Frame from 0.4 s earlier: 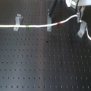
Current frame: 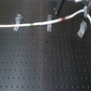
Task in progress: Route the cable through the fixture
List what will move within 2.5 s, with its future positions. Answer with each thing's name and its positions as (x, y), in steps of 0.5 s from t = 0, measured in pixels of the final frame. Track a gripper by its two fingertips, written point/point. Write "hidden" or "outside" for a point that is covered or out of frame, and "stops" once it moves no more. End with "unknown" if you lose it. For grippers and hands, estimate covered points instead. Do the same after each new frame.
white cable with green and red bands: (53, 22) (52, 22) (52, 25) (53, 25) (54, 24) (53, 24)
robot gripper: (85, 17)/(87, 16) (88, 15)/(90, 14) (89, 15)/(90, 13) (86, 17)/(87, 15) (82, 19)/(84, 17) (79, 20)/(81, 19)

